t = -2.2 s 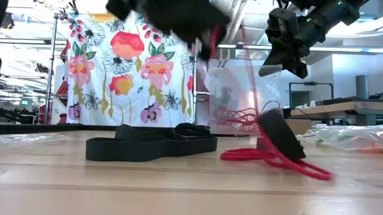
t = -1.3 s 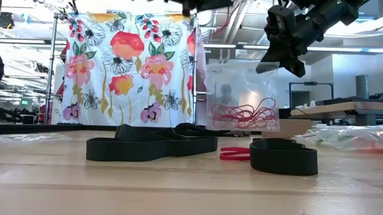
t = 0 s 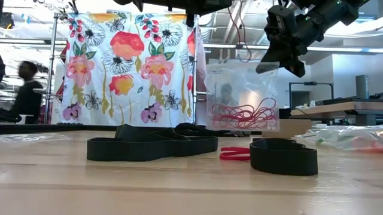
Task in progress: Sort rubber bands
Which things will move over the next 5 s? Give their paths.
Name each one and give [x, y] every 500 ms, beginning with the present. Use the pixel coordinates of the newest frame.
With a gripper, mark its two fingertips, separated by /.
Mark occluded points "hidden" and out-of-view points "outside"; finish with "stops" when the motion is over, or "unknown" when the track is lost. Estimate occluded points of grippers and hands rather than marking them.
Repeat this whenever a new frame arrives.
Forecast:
thin red rubber band: [240, 31] [240, 49] [243, 75] [246, 102] [247, 107] stops
thin red rubber band: [248, 154] [248, 154] [248, 154] [248, 154] [248, 154] [248, 154] [249, 155] [246, 153] [239, 151] [230, 150] [230, 150]
robot's left gripper: [232, 2]/[232, 2] [235, 16]/[235, 16] [242, 35]/[242, 35] [241, 41]/[243, 37] [236, 20]/[231, 8] [228, 128]/[224, 126] [233, 157]/[231, 156] [218, 165]/[217, 166] [242, 93]/[242, 93] outside [225, 126]/[222, 128]

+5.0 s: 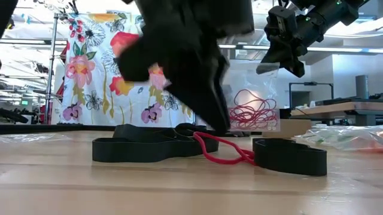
thin red rubber band: [230, 150] [230, 151] [238, 119] [271, 55] hidden [242, 35] [243, 40] [244, 51] [242, 59] [242, 61] [245, 48]
robot's left gripper: [225, 126]/[222, 128] [216, 154]/[214, 158] [258, 96]/[258, 96] [263, 15]/[263, 15] outside [242, 21]/[242, 21] [247, 15]/[247, 15] [244, 27]/[244, 27] [246, 45]/[246, 45] [247, 55]/[247, 55] [247, 24]/[247, 24]

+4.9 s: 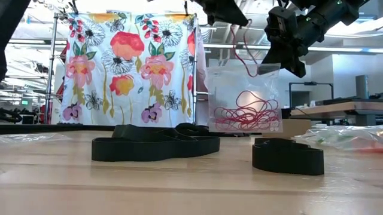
clear zip bag with red rubber bands: [244, 98] [243, 96] [238, 90] [233, 83] [236, 86] [240, 90] [240, 90] [251, 84] [241, 56] [230, 29] [248, 34]
thin red rubber band: [248, 108] [247, 107] [242, 103] [237, 101] [241, 104] [244, 107] [242, 107] [251, 100] [240, 70] [229, 41] [247, 49]
thin red rubber band: [245, 48] [242, 55] [235, 64] [230, 68] [230, 77] [231, 85] [233, 106] [245, 99] [234, 68] [223, 37] [240, 46]
robot's left gripper: [247, 24]/[247, 24] [245, 27]/[245, 27] [240, 33]/[240, 33] [241, 39]/[241, 39] [242, 48]/[242, 48] [242, 59]/[243, 58] [223, 58]/[224, 58] [162, 65]/[160, 64] [187, 23]/[186, 18] [191, 16]/[190, 10] outside
robot's right gripper: [258, 72]/[258, 72] [257, 71]/[257, 72] [253, 64]/[253, 64] [249, 58]/[250, 58] [251, 62]/[251, 63] [251, 62]/[251, 63] [252, 64]/[252, 64] [263, 57]/[264, 58] [277, 62]/[277, 63] [264, 12]/[264, 12] [275, 6]/[275, 7]

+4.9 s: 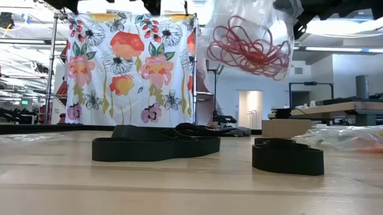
clear zip bag with red rubber bands: [250, 33] [241, 36] [241, 53] [251, 133] [251, 133] [251, 133] [251, 134] [254, 135] [279, 131] [280, 49] [273, 82]
thin red rubber band: [248, 47] [239, 58] [237, 88] [241, 142] [241, 142] [241, 142] [241, 142] [241, 142] [253, 140] [284, 67] [273, 106]
thin red rubber band: [242, 44] [233, 56] [231, 87] [235, 142] [235, 142] [235, 142] [235, 142] [236, 142] [246, 140] [274, 68] [263, 104]
robot's left gripper: outside outside [218, 6]/outside [207, 24]/[207, 20] [217, 125]/[212, 135] [229, 111]/[226, 121] [234, 122]/[231, 132] [235, 142]/[232, 152] [232, 124]/[232, 124] [222, 11]/[222, 11] [226, 41]/[226, 41]
robot's right gripper: [277, 3]/[276, 4] [267, 4]/[266, 7] outside [276, 9]/[273, 14] [276, 26]/[273, 30] [276, 26]/[273, 30] [276, 27]/[273, 30] [276, 27]/[273, 30] [276, 27]/[273, 30] [265, 4]/[262, 9] [245, 13]/[235, 28]

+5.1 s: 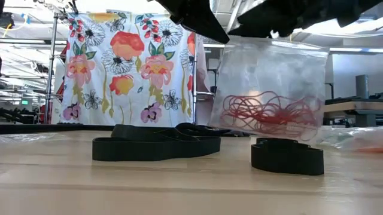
clear zip bag with red rubber bands: [271, 88] [262, 88] [256, 90] [257, 90] [257, 90] [262, 91] [263, 89] [264, 87] stops
thin red rubber band: [271, 113] [259, 113] [254, 113] [256, 113] [257, 113] [261, 115] [261, 113] [261, 111] stops
thin red rubber band: [261, 112] [250, 111] [247, 112] [247, 111] [248, 111] [253, 113] [253, 111] [253, 109] stops
robot's left gripper: [227, 40]/[227, 40] [227, 39]/[227, 39] [225, 40]/[225, 40] [226, 39]/[226, 39] [226, 37]/[226, 37] [220, 23]/[220, 23] [219, 29]/[219, 29] [230, 41]/[234, 42] [232, 38]/[236, 38] [234, 36]/[237, 36] [237, 33]/[239, 32]
robot's right gripper: [239, 19]/[230, 33] [228, 38]/[225, 46] [230, 39]/[228, 43] [230, 40]/[229, 42] [230, 41]/[229, 42] [234, 43]/[233, 44] [233, 44]/[233, 45] [234, 39]/[233, 40] [240, 31]/[240, 32] [241, 37]/[241, 37] [241, 35]/[240, 35]

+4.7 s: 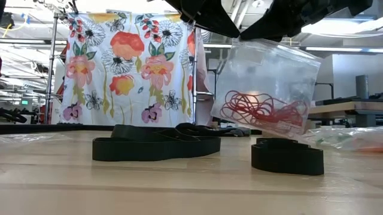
robot's left gripper: [235, 34]/[238, 34] [237, 32]/[240, 31] [238, 31]/[238, 31] [236, 32]/[236, 32] [232, 28]/[232, 28] [234, 29]/[237, 28] [238, 41]/[243, 40] [242, 38]/[245, 37] [243, 36]/[243, 36] [244, 30]/[244, 30] [233, 23]/[233, 23]
robot's right gripper: [241, 37]/[241, 37] [241, 35]/[240, 35] [241, 35]/[241, 36] [241, 38]/[241, 39] [245, 38]/[244, 39] [245, 38]/[244, 38] [245, 38]/[244, 39] [245, 38]/[244, 38] [245, 39]/[245, 40] [250, 39]/[249, 40] [255, 46]/[254, 47]

